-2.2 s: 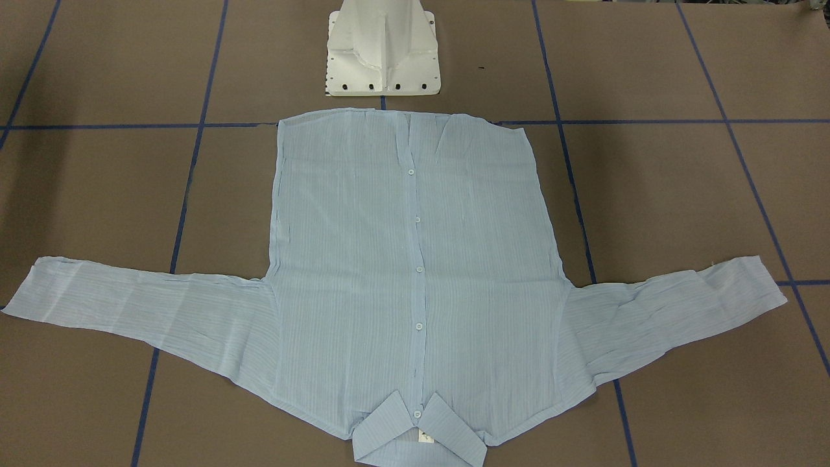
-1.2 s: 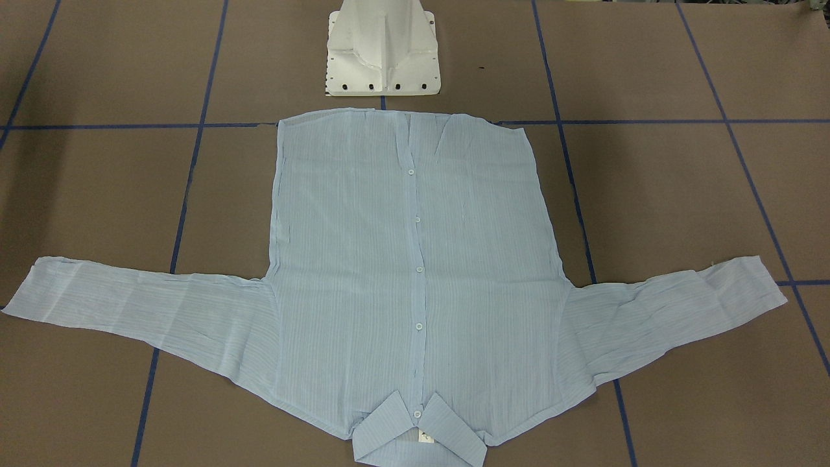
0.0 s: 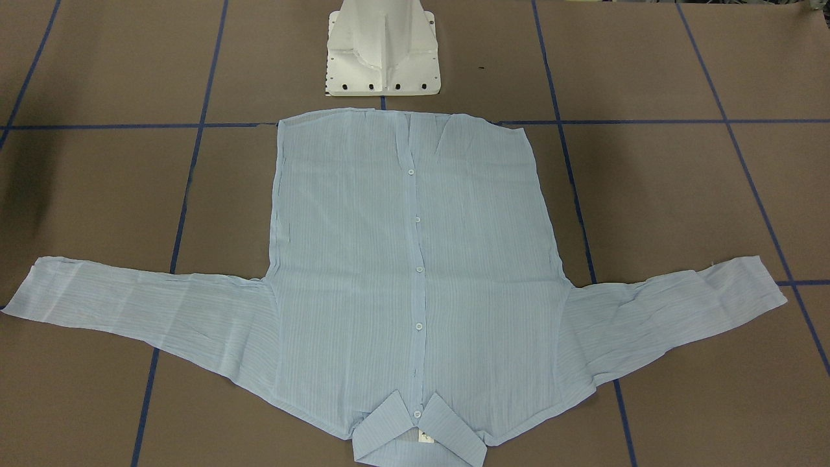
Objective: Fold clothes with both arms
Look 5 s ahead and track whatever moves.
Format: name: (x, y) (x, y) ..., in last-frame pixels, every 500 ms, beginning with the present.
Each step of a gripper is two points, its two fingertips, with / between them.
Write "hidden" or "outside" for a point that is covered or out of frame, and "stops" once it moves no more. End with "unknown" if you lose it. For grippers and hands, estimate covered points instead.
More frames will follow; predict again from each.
light blue button-up shirt: (412, 280) (412, 280) (412, 280) (412, 280) (412, 280) (413, 280) (419, 280) (425, 280) (431, 280) stops
robot's right gripper: outside (30, 255)/outside (63, 262)/(16, 270) (59, 260)/(15, 267) (55, 265)/(27, 268) (45, 268)/(40, 269) (44, 268)/(43, 268) (120, 262)/(118, 262) (293, 243)/(292, 243) (398, 268)/(396, 268) (435, 285)/(433, 285)

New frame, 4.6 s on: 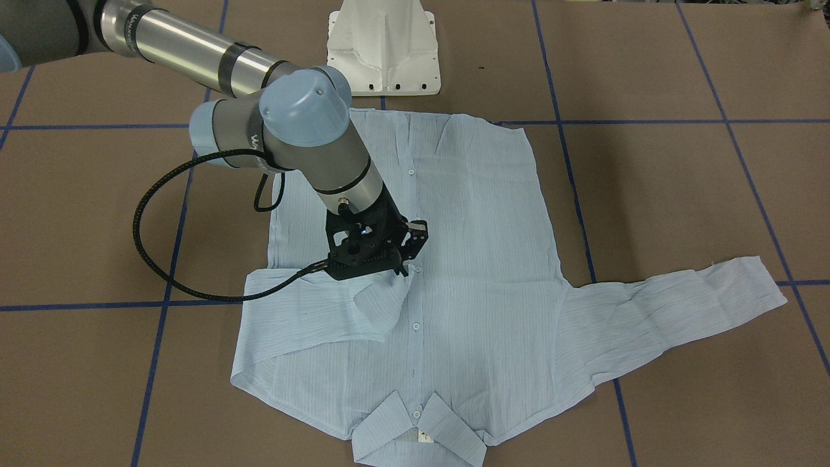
robot's left gripper: outside outside outside outside outside outside outside outside/(793, 246) (794, 250)/(757, 257) (793, 258)/(760, 266) (776, 259)/(744, 265)
robot's right gripper: (403, 271)/(402, 272) (438, 285)/(436, 285) (463, 279)/(461, 279) (478, 273)/(477, 273) (489, 270)/(487, 270) (535, 243)/(509, 252) (541, 225)/(491, 239) (461, 225)/(408, 230) (365, 234)/(311, 241) (311, 230)/(257, 240) (306, 231)/(251, 241)

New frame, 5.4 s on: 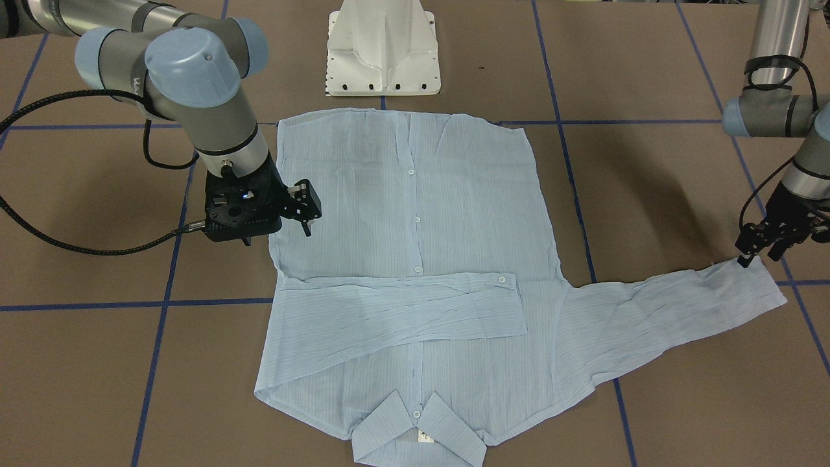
light blue button-up shirt: (436, 280) (436, 280) (436, 280) (435, 280) (434, 280) (433, 280) (427, 280) (421, 279) stops
robot's left gripper: (771, 260)/(741, 265) (766, 263)/(743, 267) (763, 264)/(744, 268) (751, 269)/(748, 270) (740, 269)/(739, 269) (699, 259)/(698, 259) (595, 260)/(594, 260) (463, 283)/(462, 284) (393, 272)/(392, 272) (363, 260)/(361, 261) (327, 224)/(307, 230)
robot's right gripper: (306, 232)/(252, 241) (308, 232)/(253, 241) (308, 231)/(254, 240) (307, 231)/(252, 240) (305, 232)/(251, 241) (277, 230)/(222, 238) (211, 243)/(154, 251) (164, 249)/(105, 257) (158, 252)/(99, 259) stops

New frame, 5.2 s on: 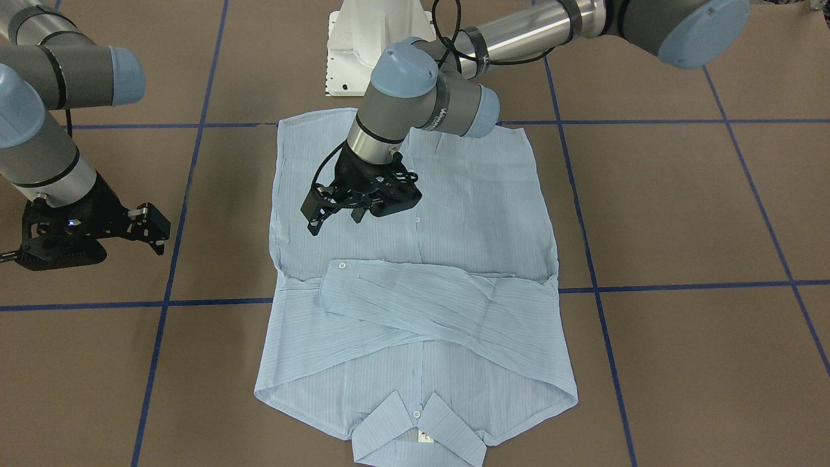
robot's left gripper: (351, 222)/(313, 232) (414, 201)/(374, 206) (491, 174)/(449, 175) (526, 150)/(483, 147) (522, 145)/(479, 140) stops
robot's right gripper: (160, 251)/(101, 258) (183, 216)/(126, 222) (269, 157)/(220, 160) (308, 126)/(265, 128) (304, 124)/(263, 123) (297, 131)/(257, 129) (291, 137)/(258, 135) (291, 137)/(261, 135) (290, 134)/(265, 132) (289, 133)/(269, 131) (285, 133)/(273, 133)

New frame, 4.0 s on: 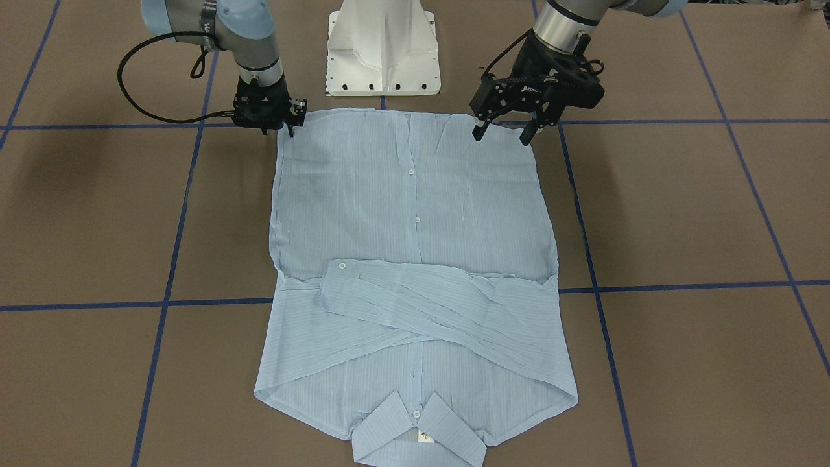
robot's left gripper: (520, 144)/(477, 140) (520, 144)/(476, 138) (519, 143)/(476, 138) (520, 143)/(476, 138) (522, 145)/(479, 140) (543, 146)/(502, 146) (548, 141)/(510, 146) (537, 135)/(502, 141) (535, 140)/(507, 145) stops
robot's right gripper: (290, 134)/(266, 132) (289, 133)/(270, 131) (285, 133)/(273, 133) (283, 132)/(276, 131) (290, 126)/(290, 126) (295, 128)/(295, 128) (294, 131)/(294, 131) stops

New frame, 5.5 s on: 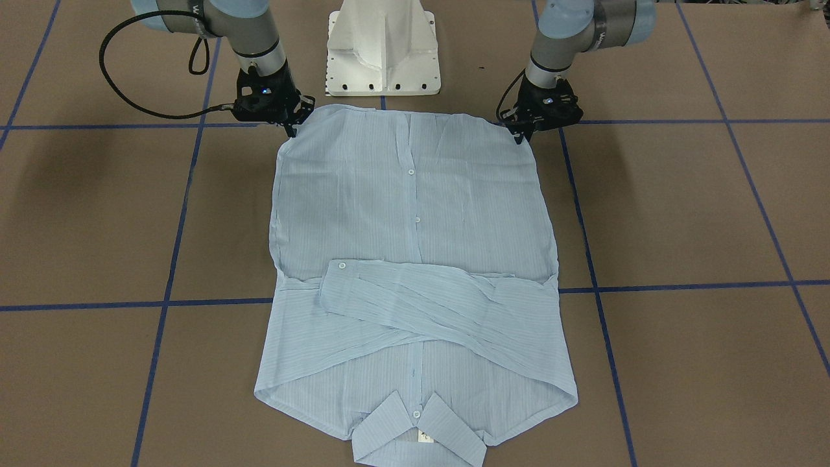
light blue button-up shirt: (415, 279) (415, 279) (415, 280) (415, 284) (415, 291) (415, 300) (415, 310) (415, 320) (416, 328) (416, 337) (416, 342)
robot's left gripper: (526, 140)/(514, 143) (518, 137)/(517, 137) (520, 139)/(519, 139) (533, 151)/(532, 151) (538, 155)/(538, 155) (537, 159)/(537, 159) (569, 181)/(569, 181) (571, 235)/(571, 235) (587, 291)/(587, 291) (582, 342)/(581, 342) (590, 362)/(590, 362)
robot's right gripper: (292, 134)/(292, 134) (291, 135)/(291, 135) (284, 141)/(284, 141) (280, 146)/(280, 146) (271, 151)/(271, 151) (262, 159)/(262, 159) (256, 176)/(256, 176) (245, 224)/(245, 224) (249, 292)/(249, 292) (245, 337)/(245, 337) (238, 353)/(238, 353)

